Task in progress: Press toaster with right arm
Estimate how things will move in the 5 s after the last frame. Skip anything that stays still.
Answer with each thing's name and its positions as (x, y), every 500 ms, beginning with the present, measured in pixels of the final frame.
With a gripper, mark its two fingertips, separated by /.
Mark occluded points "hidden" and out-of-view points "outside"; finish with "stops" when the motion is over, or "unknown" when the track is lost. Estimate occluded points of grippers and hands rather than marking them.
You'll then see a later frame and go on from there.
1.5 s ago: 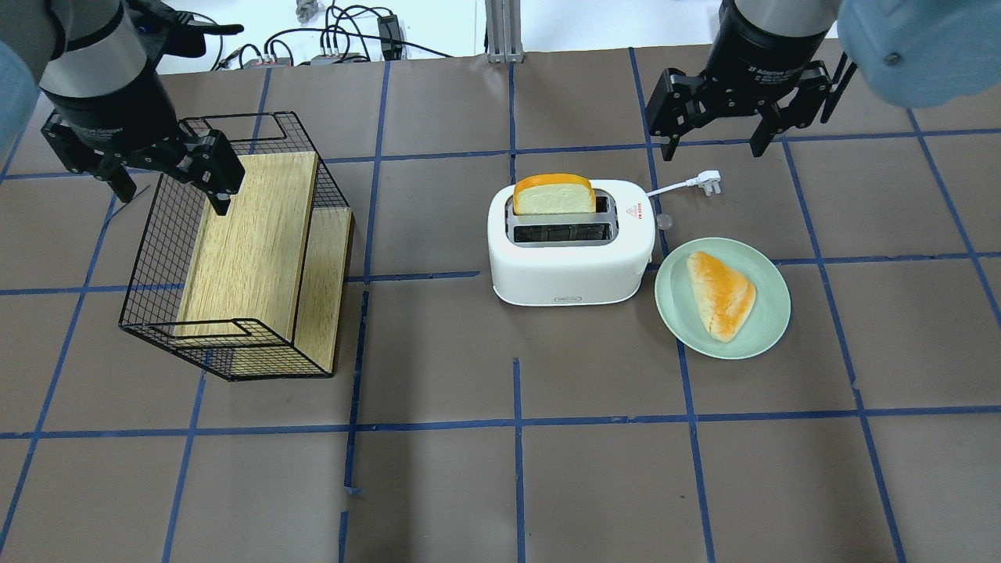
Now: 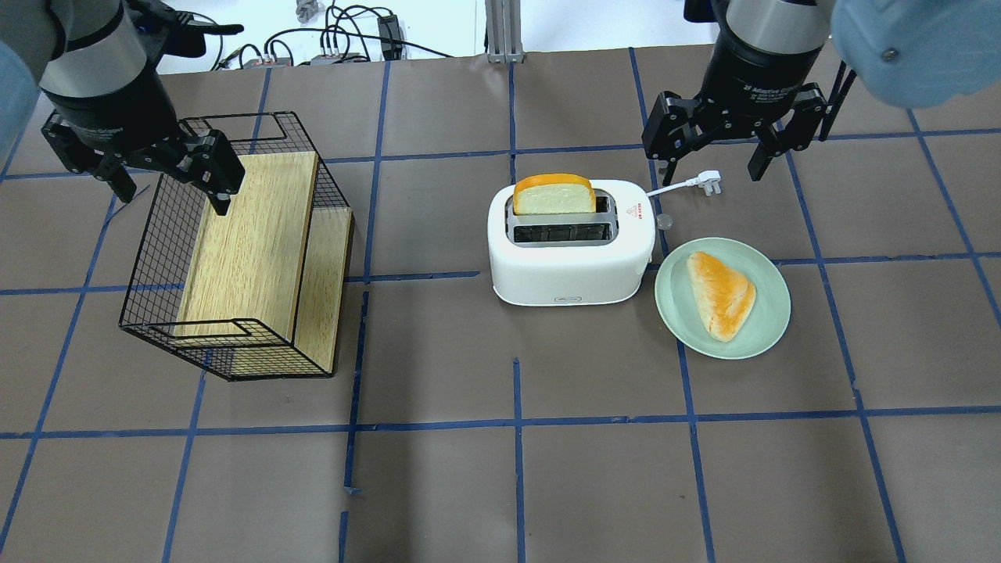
right gripper: (665, 181)/(755, 178) (673, 184)/(729, 184) (682, 187)/(702, 189) (688, 201)/(704, 204) (690, 219)/(716, 221) (681, 228)/(705, 232) (675, 234)/(698, 238) (668, 241)/(690, 244) (667, 240)/(689, 242) (672, 220)/(692, 222) (681, 186)/(699, 188)

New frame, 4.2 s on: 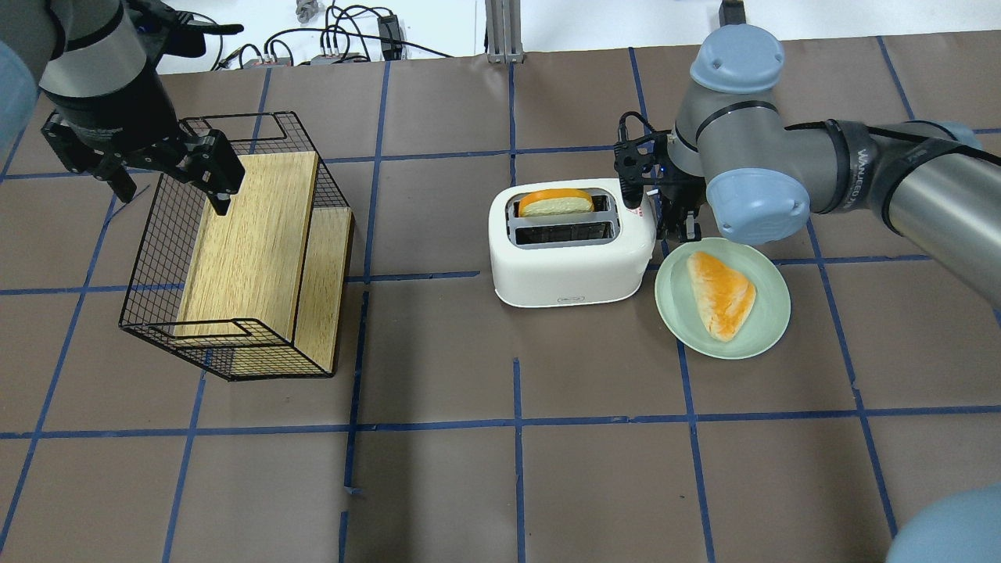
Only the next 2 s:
right gripper: (666, 239)/(688, 241) (676, 204)/(695, 207) (686, 176)/(705, 178) (698, 166)/(722, 166) (707, 158)/(735, 156)

